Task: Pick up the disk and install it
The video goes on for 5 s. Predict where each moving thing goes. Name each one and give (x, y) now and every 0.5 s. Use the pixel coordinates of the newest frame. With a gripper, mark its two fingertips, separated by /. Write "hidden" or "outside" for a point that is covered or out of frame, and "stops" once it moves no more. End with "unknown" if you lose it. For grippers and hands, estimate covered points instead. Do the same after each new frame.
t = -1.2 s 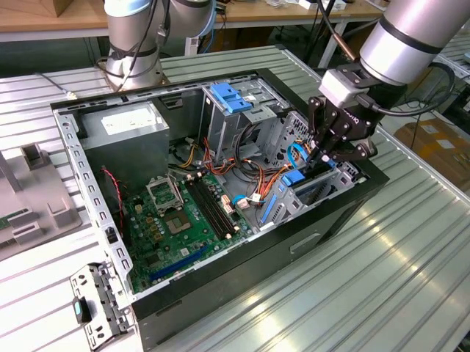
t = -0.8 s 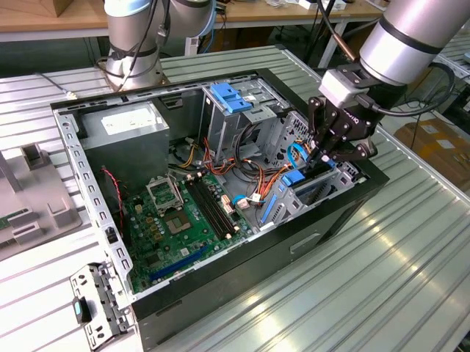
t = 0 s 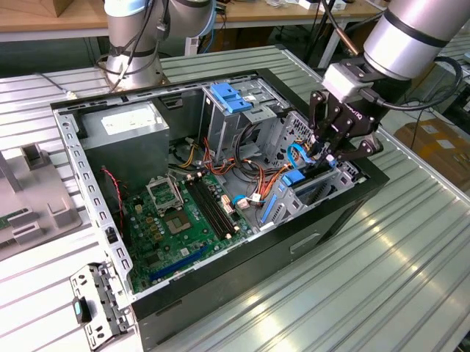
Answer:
gripper: (313, 157)/(320, 166) (315, 154)/(322, 163) (317, 157)/(319, 159) (316, 158)/(317, 159) (315, 160)/(316, 160) (315, 161)/(315, 161) (315, 161)/(315, 161) (318, 158)/(318, 158) (324, 152)/(324, 152) (329, 147)/(329, 147) (333, 142)/(333, 142)

